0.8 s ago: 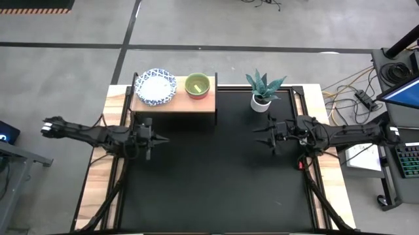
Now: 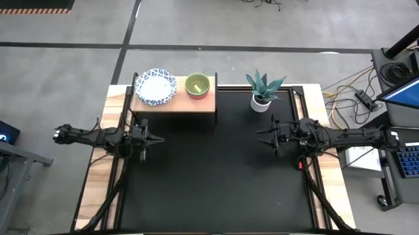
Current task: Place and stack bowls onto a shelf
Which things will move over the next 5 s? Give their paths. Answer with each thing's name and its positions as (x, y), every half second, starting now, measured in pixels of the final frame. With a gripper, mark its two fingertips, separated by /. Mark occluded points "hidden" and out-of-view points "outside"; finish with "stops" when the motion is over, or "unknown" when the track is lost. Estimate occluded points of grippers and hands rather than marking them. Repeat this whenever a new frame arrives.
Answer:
right gripper: (256, 133)/(257, 140) (259, 135)/(261, 141) (262, 135)/(263, 140) stops

